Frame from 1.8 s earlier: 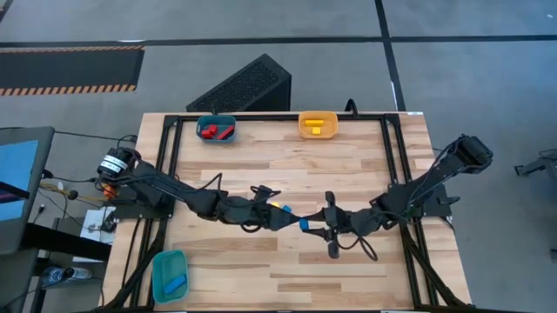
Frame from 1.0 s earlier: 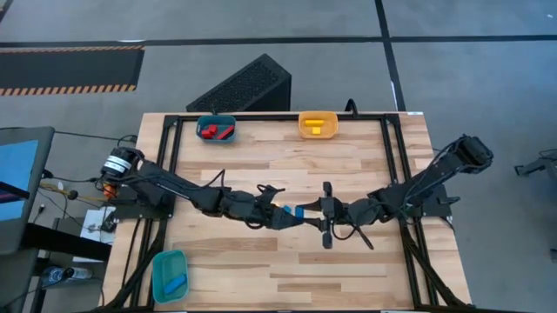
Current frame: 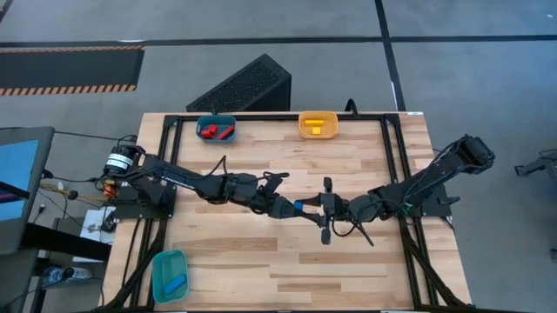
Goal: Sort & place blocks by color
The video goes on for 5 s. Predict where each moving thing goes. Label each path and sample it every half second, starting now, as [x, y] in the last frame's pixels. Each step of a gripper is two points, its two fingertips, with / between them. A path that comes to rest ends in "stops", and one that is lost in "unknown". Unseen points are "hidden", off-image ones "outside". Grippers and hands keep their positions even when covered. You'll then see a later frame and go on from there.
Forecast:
blue cylinder block: [298, 206] [297, 207] [296, 208] [296, 210] [293, 204] hidden hidden hidden hidden [169, 265] [169, 265]
blue cube block: hidden hidden hidden [285, 211] [285, 211] [285, 211] [285, 211] [284, 211] [268, 213] stops
yellow cylinder block: hidden hidden hidden hidden [275, 209] [275, 209] [275, 209] [275, 209] [258, 211] stops
robot's left gripper: [303, 209]/[305, 210] [303, 207]/[305, 209] [303, 207]/[305, 209] [304, 204]/[305, 206] [302, 203]/[304, 204] [267, 216]/[269, 219] [194, 256]/[196, 262] [177, 256]/[180, 268] [200, 236]/[204, 246] [220, 205]/[226, 215] [218, 182]/[222, 193]
robot's right gripper: [295, 212]/[296, 204] [294, 212]/[295, 203] [296, 215]/[296, 206] [296, 216]/[296, 207] [294, 208]/[294, 196] [303, 198]/[309, 187] [290, 209]/[296, 199] [281, 218]/[286, 205] [281, 214]/[282, 211] [268, 220]/[270, 212] [264, 214]/[269, 198]

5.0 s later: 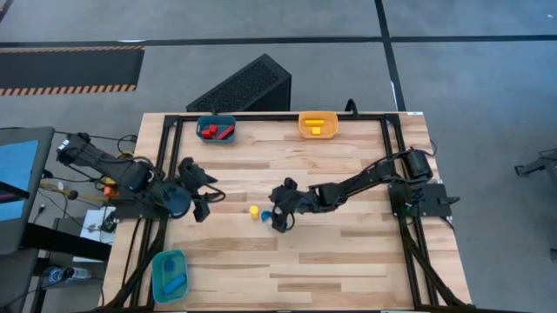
blue cube block: [266, 216] [266, 216] [266, 216] [266, 215] [267, 215] [267, 216] [271, 210] [278, 197] [282, 190] stops
robot's left gripper: [218, 182]/[222, 193] [235, 178]/[237, 189] [240, 168]/[240, 179] [238, 165]/[236, 175] [237, 174]/[236, 183] [234, 182]/[234, 191] [247, 183]/[250, 190] [267, 177]/[269, 184] [289, 183]/[289, 187] [290, 179]/[290, 181] [286, 178]/[285, 182]
robot's right gripper: [264, 214]/[269, 198] [264, 210]/[270, 195] [265, 206]/[273, 193] [259, 212]/[268, 199] [257, 221]/[265, 208] [260, 224]/[265, 211] [265, 217]/[267, 210] [274, 193]/[277, 184] [278, 196]/[281, 186] [276, 195]/[278, 185] [279, 188]/[282, 178]

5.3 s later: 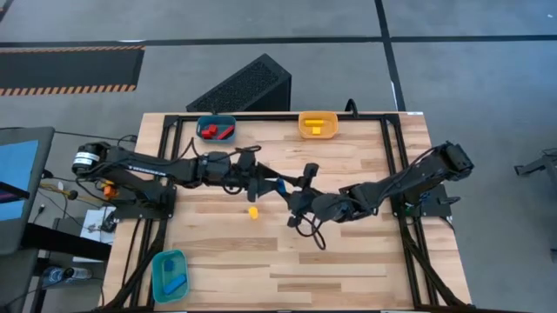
blue cube block: [280, 186] [277, 182] [269, 181] hidden hidden hidden [174, 272] stops
yellow cylinder block: [253, 212] [253, 212] [253, 212] [253, 212] [253, 210] [253, 206] [252, 203] [243, 209] stops
robot's left gripper: [280, 174]/[283, 182] [283, 177]/[284, 181] [263, 185]/[265, 188] [203, 234]/[205, 239] [170, 269]/[172, 276] [171, 263]/[176, 276] [214, 222]/[220, 231] [220, 169]/[229, 174] [230, 163]/[239, 169] [232, 136]/[240, 143] [233, 149]/[240, 155]
robot's right gripper: [276, 189]/[279, 179] [274, 187]/[276, 177] [270, 183]/[277, 167] [254, 213]/[257, 201] [246, 219]/[247, 206] [251, 214]/[252, 201] [260, 206]/[261, 203] [286, 169]/[286, 169] [286, 177]/[286, 172] [253, 212]/[249, 198] [242, 217]/[239, 203]

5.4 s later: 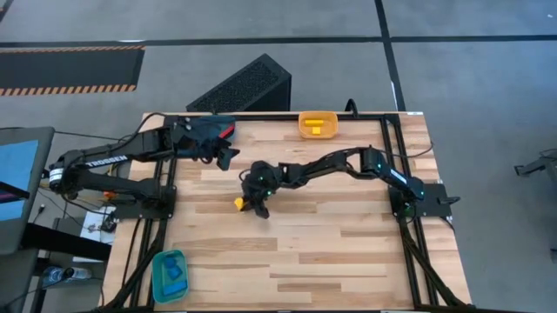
yellow cylinder block: [239, 203] [271, 166] [302, 129] [324, 114] [340, 121] hidden [340, 126] stops
yellow plastic basket: [318, 124] [331, 127] [344, 129] [349, 130] stops
robot's left gripper: [231, 144]/[239, 150] [229, 127]/[236, 133] [243, 93]/[249, 102] [240, 95]/[245, 103] [236, 98]/[242, 106] [238, 90]/[244, 98] [265, 112]/[265, 114] [261, 150]/[261, 150] [252, 169]/[252, 169] [235, 162]/[235, 162] [230, 162]/[230, 162]
robot's right gripper: [241, 210]/[240, 205] [266, 151]/[267, 147] [312, 124]/[314, 121] [321, 117]/[324, 113] [340, 130]/[344, 127] [337, 116]/[346, 110] [317, 145]/[317, 143] [348, 176]/[348, 176] [342, 184]/[342, 184] [348, 179]/[348, 179] [354, 176]/[354, 176]

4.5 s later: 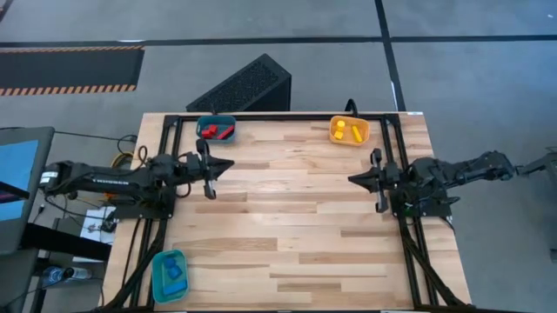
robot's left gripper: [235, 162]/[235, 162] [230, 162]/[230, 162] [230, 170]/[230, 170] [227, 168]/[227, 168] [219, 175]/[219, 175] [221, 185]/[221, 185] stops

